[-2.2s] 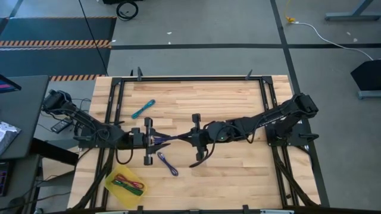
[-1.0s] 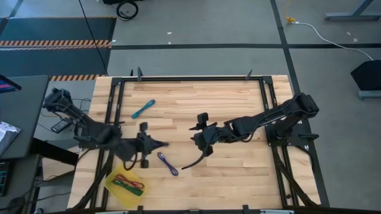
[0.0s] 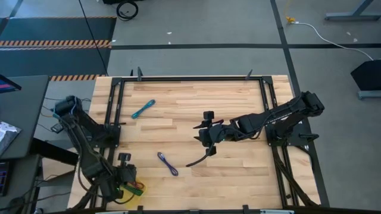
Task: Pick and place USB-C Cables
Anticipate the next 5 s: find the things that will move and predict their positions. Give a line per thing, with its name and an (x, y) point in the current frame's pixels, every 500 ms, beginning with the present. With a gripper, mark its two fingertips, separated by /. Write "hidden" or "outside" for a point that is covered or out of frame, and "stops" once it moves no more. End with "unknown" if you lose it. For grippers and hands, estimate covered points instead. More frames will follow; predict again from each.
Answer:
purple coiled cable: (124, 177) (125, 180) (126, 183) stops
robot's left gripper: (132, 176)/(132, 178) (128, 180)/(128, 181) (125, 185)/(124, 190) (125, 184)/(125, 190) (125, 184)/(125, 190) (125, 177)/(126, 182) (149, 161)/(149, 167) (158, 155)/(157, 160) (164, 157)/(162, 162) stops
robot's right gripper: (195, 137)/(194, 129) (195, 137)/(195, 129) (197, 137)/(196, 129) (197, 138)/(196, 130) (197, 140)/(196, 131) (197, 140)/(197, 132) (198, 140)/(198, 132) (201, 140)/(200, 132) stops

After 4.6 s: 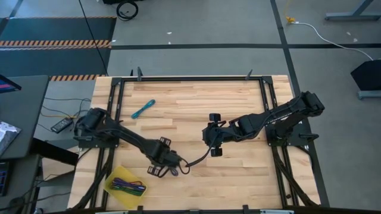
purple coiled cable: (168, 164) (169, 163) (168, 161) (150, 171) (138, 177) (134, 179) (132, 180) hidden hidden (133, 180) (133, 180)
robot's left gripper: (163, 156)/(161, 160) (164, 156)/(163, 160) (154, 152)/(154, 153) (140, 161)/(140, 163) (125, 178)/(124, 180) (119, 184)/(118, 186) (117, 180)/(117, 181) (123, 169)/(121, 179) (141, 164)/(141, 171) (159, 149)/(159, 155) (175, 138)/(175, 143)
robot's right gripper: (203, 139)/(203, 131) (203, 139)/(203, 131) (203, 139)/(203, 131) (205, 139)/(205, 131) (205, 139)/(205, 131) (205, 139)/(205, 131) (205, 139)/(205, 131) (205, 139)/(205, 131) (205, 139)/(205, 131) (214, 135)/(215, 127) (220, 136)/(221, 128)

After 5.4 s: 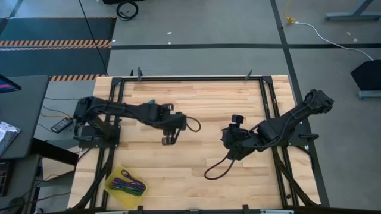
teal coiled cable: (143, 109) (143, 109) (143, 109) (143, 109) (143, 109) (143, 109) (143, 109) (144, 110) (150, 119) (149, 151) (139, 172)
robot's left gripper: (174, 124)/(175, 129) (163, 104)/(164, 108) (148, 106)/(150, 109) (142, 105)/(144, 108) (142, 107)/(144, 110) (141, 109)/(143, 112) (141, 110)/(143, 113) (142, 113)/(142, 114) (147, 120)/(148, 120) (144, 154)/(144, 155) (136, 174)/(135, 175)
robot's right gripper: (221, 139)/(222, 130) (222, 139)/(223, 131) (220, 141)/(221, 133) (219, 145)/(221, 137) (218, 146)/(220, 137) (219, 147)/(220, 138) (219, 147)/(220, 138) (219, 147)/(220, 138) (218, 144)/(218, 136) (216, 143)/(217, 134) (215, 140)/(215, 132)

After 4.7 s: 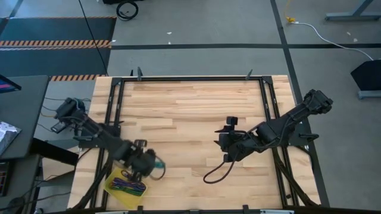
purple coiled cable: (129, 185) (129, 185) (129, 185) (129, 185) (129, 185) hidden hidden (158, 168) (166, 159) (180, 143) (189, 133)
purple coiled cable: (133, 180) (133, 180) (133, 180) (133, 180) (133, 180) hidden hidden hidden hidden (186, 134) (189, 130)
teal coiled cable: (148, 164) (133, 178) (129, 184) (130, 184) (131, 183) (131, 183) (137, 179) (154, 167) (168, 154) (181, 139) (189, 129)
yellow plastic container: (126, 187) (126, 187) (126, 187) (126, 187) (126, 187) (126, 186) (133, 183) (151, 172) (166, 159) (179, 145) (189, 135)
robot's left gripper: (144, 163)/(144, 164) (129, 178)/(129, 179) (124, 183)/(123, 184) (127, 180)/(125, 186) (130, 171)/(128, 177) (132, 169)/(131, 174) (139, 164)/(137, 169) (152, 160)/(152, 161) (169, 142)/(169, 142) (178, 130)/(178, 130) (185, 124)/(185, 124)
robot's right gripper: (215, 141)/(216, 132) (215, 140)/(215, 132) (214, 140)/(215, 132) (215, 141)/(215, 133) (214, 141)/(214, 133) (214, 141)/(215, 133) (214, 141)/(215, 133) (215, 142)/(215, 133) (222, 148)/(222, 139) stops

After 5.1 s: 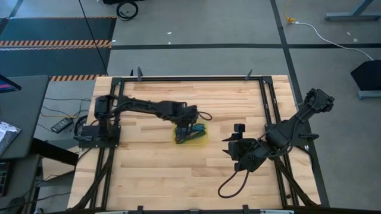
robot's left gripper: (186, 123)/(186, 123) (187, 120)/(187, 121) (187, 120)/(187, 121) (188, 118)/(188, 118) (187, 118)/(187, 120) (186, 116)/(186, 120) (190, 116)/(190, 119) (183, 118)/(182, 120) (171, 123)/(170, 125) (157, 122)/(157, 123) (153, 124)/(153, 124)
robot's right gripper: (223, 150)/(223, 141) (224, 151)/(223, 142) (224, 153)/(223, 144) (224, 153)/(223, 144) (224, 153)/(223, 144) (223, 153)/(223, 144) (223, 153)/(222, 144) (218, 148)/(218, 139) (229, 129)/(229, 124) (239, 117)/(239, 117) (245, 118)/(245, 118)

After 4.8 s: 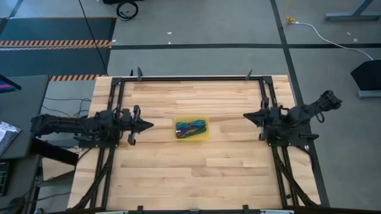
robot's right gripper: (243, 116)/(243, 115) (249, 121)/(249, 121) (248, 125)/(248, 125) (240, 134)/(240, 134) (237, 131)/(237, 131) (236, 130)/(236, 130) stops

